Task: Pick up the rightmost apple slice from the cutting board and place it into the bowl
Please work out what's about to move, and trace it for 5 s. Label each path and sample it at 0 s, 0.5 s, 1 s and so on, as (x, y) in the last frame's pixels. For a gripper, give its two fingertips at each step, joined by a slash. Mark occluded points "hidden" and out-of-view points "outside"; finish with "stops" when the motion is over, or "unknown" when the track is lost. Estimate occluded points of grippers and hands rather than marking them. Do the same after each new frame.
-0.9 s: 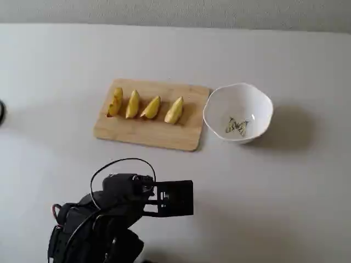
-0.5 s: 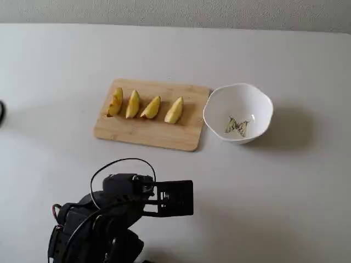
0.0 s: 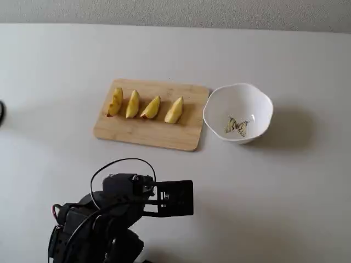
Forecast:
yellow apple slice: (174, 111) (174, 111) (174, 111) (174, 111) (174, 111) (174, 111) (174, 111) (174, 111) (174, 111) (176, 111) (177, 101)
black robot gripper: (144, 197)/(149, 198) (144, 197)/(149, 198) (144, 197)/(149, 198) (143, 197)/(148, 198) (144, 190)/(150, 190) (134, 152)/(143, 153) (146, 137)/(158, 140) (158, 122)/(173, 127) (168, 110)/(185, 117) (172, 107)/(185, 115) (173, 96)/(185, 103)

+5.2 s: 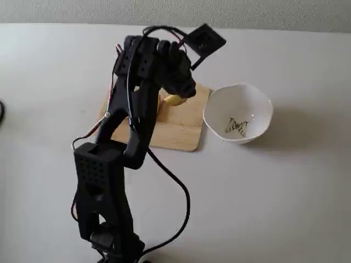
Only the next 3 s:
yellow apple slice: (177, 98) (213, 98) (240, 129) (241, 127) stops
black robot gripper: (174, 91)/(185, 98) (211, 93)/(222, 100) (230, 110)/(243, 118) (211, 94)/(223, 98) (190, 90)/(201, 91) (158, 134)/(167, 135) (127, 178)/(133, 179)

